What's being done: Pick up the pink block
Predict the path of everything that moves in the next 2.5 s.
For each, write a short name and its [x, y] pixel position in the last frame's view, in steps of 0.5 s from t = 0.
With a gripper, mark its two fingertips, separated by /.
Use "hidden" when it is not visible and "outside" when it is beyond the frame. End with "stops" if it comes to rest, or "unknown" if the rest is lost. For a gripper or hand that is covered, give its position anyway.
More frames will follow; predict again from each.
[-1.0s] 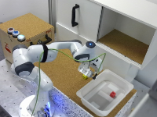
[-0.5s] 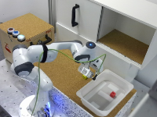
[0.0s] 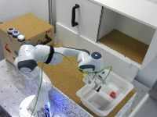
gripper: [103, 83]/[96, 77] [111, 91]/[103, 85] [116, 95]/[108, 89] [116, 96]/[108, 90] [116, 95]/[111, 92] [116, 93]/[112, 91]

